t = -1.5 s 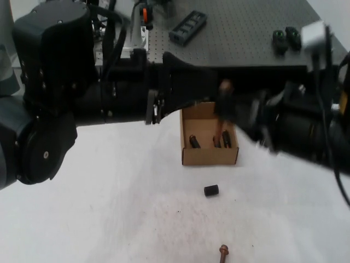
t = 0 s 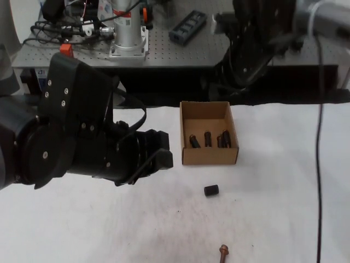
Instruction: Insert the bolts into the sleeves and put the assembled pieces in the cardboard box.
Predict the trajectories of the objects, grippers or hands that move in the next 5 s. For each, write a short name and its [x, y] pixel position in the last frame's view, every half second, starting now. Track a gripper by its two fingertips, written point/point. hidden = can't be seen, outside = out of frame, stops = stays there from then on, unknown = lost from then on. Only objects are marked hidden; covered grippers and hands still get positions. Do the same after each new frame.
copper bolt: [208, 141] [201, 141] hidden hidden [201, 141] hidden hidden hidden hidden hidden [201, 141]
black sleeve: [208, 139] [200, 139] hidden hidden [200, 139] hidden hidden hidden hidden hidden [200, 139]
copper bolt: [223, 256] [223, 256] [223, 256] [223, 256] [223, 256] hidden hidden [212, 155] [211, 130] [211, 106] [211, 82]
black sleeve: [211, 191] [211, 191] [211, 191] [214, 188] [254, 183] [312, 181] [325, 178] [314, 180] [280, 164] [246, 149] [212, 133]
left gripper: [172, 161]/[167, 141] [164, 188]/[163, 165] [162, 195]/[162, 171] [166, 200]/[165, 177] [202, 230]/[193, 220] [241, 260]/[220, 262] [239, 228]/[218, 230] [235, 141]/[212, 146] [229, 121]/[213, 125] [223, 101]/[213, 105] [217, 81]/[214, 85]
right gripper: [213, 96]/[204, 83] [204, 180]/[196, 169] [208, 200]/[199, 194] [214, 198]/[203, 195] [251, 194]/[243, 184] [306, 197]/[305, 188] [319, 197]/[319, 189] [308, 198]/[308, 191] [273, 183]/[274, 176] [238, 168]/[240, 161] [203, 153]/[206, 146]

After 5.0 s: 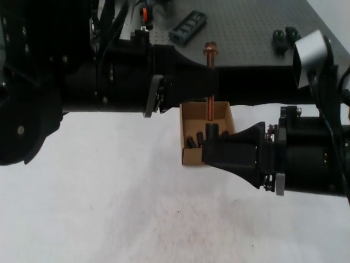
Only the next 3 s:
copper bolt: [211, 82] [211, 83] [237, 72] [231, 94] [216, 126] [211, 138] [211, 138]
black sleeve: [212, 133] [209, 108] [239, 64] [232, 84] [216, 121] [210, 135] [210, 135]
left gripper: [217, 81]/[214, 85] [217, 82]/[214, 86] [200, 99]/[187, 88] [151, 136]/[139, 126] [94, 178]/[85, 172] [68, 214]/[61, 212] [63, 246]/[56, 249]
right gripper: [203, 153]/[206, 146] [199, 129]/[202, 124] [229, 80]/[233, 75] [227, 90]/[225, 81] [216, 115]/[208, 100] [234, 153]/[228, 138] [271, 200]/[273, 190]

